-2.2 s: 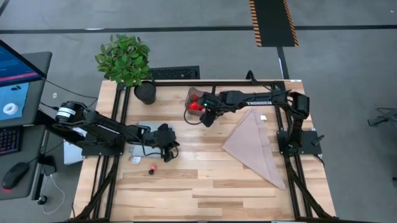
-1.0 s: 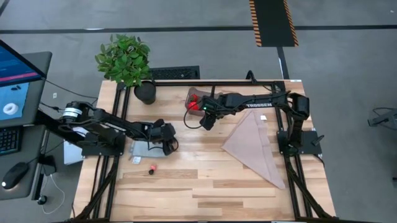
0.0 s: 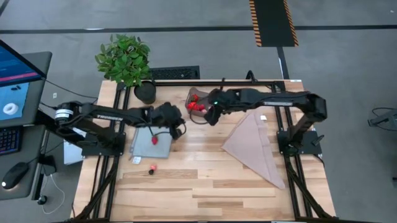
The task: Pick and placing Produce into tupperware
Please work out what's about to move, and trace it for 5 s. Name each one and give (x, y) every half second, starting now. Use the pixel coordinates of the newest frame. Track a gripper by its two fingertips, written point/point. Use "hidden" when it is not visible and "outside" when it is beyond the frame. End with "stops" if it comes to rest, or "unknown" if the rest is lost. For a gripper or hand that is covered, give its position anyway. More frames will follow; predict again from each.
robot's left gripper: (184, 120)/(185, 120) (190, 102)/(190, 102) (187, 103)/(187, 103) (173, 107)/(173, 107) (154, 121)/(154, 121) (149, 124)/(149, 124) stops
robot's right gripper: (210, 112)/(216, 106) (212, 115)/(218, 108) (212, 120)/(218, 113) (200, 138)/(205, 131) (188, 134)/(194, 129) (187, 123)/(194, 120) (189, 123)/(196, 121) (191, 121)/(197, 119) (185, 123)/(191, 122) (189, 125)/(194, 124) (190, 121)/(195, 120)

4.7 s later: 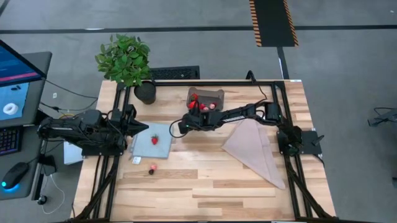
robot's right gripper: (189, 124)/(194, 122) (192, 118)/(197, 117) (192, 120)/(197, 119) (195, 126)/(203, 124) (195, 123)/(203, 121) (194, 121)/(203, 119) (194, 119)/(202, 117) (194, 117)/(203, 116) (197, 117)/(201, 116) (196, 119)/(199, 118) (194, 128)/(197, 127)

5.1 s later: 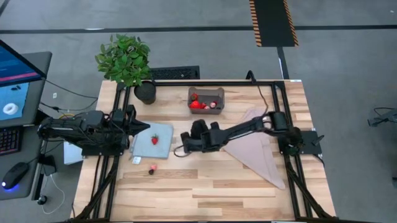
red strawberry: (154, 140) (154, 140) (154, 140) (154, 140) (154, 140) (154, 140) (154, 140) (154, 140) (154, 140) (158, 138) (162, 135)
robot's left gripper: (150, 126)/(150, 126) (150, 122)/(150, 122) (151, 123)/(151, 123) (151, 125)/(151, 125) (151, 125)/(151, 125) (150, 135)/(150, 136) (151, 135)/(152, 136) (151, 134)/(156, 139) (152, 135)/(158, 142) (155, 137)/(160, 142) (158, 139)/(161, 143)
robot's right gripper: (194, 126)/(197, 125) (201, 103)/(204, 103) (198, 103)/(207, 100) (181, 136)/(189, 128) (169, 168)/(173, 157) (166, 176)/(169, 166) (171, 169)/(175, 158) (178, 168)/(181, 155) stops

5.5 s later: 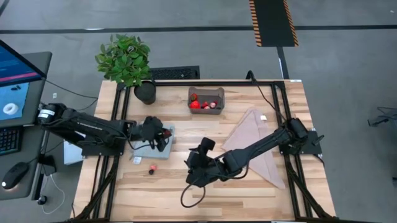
red strawberry: (167, 133) (178, 114) (192, 100) (200, 99) (203, 105) stops
robot's left gripper: (169, 130)/(171, 134) (179, 111)/(180, 115) (196, 100)/(198, 104) (197, 95)/(200, 99) (196, 93)/(200, 99) (173, 85)/(175, 95) (142, 101)/(140, 113) (134, 122)/(128, 134) (129, 127)/(122, 138) stops
robot's right gripper: (185, 161)/(190, 149) (196, 173)/(199, 159) (199, 178)/(202, 164) (204, 178)/(208, 164) (203, 171)/(208, 158) (204, 150)/(212, 141) (179, 157)/(183, 147) (166, 163)/(170, 153) (161, 169)/(164, 159) (158, 168)/(161, 158) (157, 167)/(160, 158)

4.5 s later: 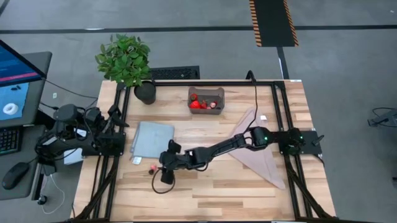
robot's left gripper: (129, 126)/(122, 137) (129, 125)/(123, 137) (130, 124)/(123, 136) (131, 124)/(125, 136) (135, 125)/(130, 136) (144, 125)/(141, 133) (153, 128)/(153, 134) (159, 135)/(159, 143) (161, 137)/(161, 144) (161, 136)/(163, 143) (159, 146)/(163, 152)
robot's right gripper: (158, 168)/(161, 158) (157, 167)/(160, 158) (157, 168)/(160, 158) (153, 172)/(155, 163) (157, 167)/(160, 158) (165, 154)/(169, 143) (190, 159)/(194, 145) (219, 142)/(224, 130) (236, 133)/(238, 125) (240, 147)/(238, 136) (247, 157)/(242, 146)

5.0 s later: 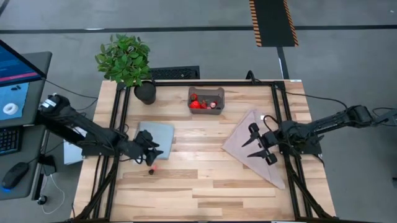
pink raspberry: (153, 167) hidden hidden hidden hidden hidden hidden (205, 106) stops
robot's left gripper: (159, 146)/(163, 152) (153, 153)/(159, 159) (150, 162)/(157, 168) (149, 162)/(155, 168) (151, 163)/(153, 166) (158, 162)/(159, 163) (183, 146)/(184, 148) (201, 112)/(202, 114) (195, 98)/(197, 100) (194, 100)/(198, 105) (175, 132)/(178, 137)

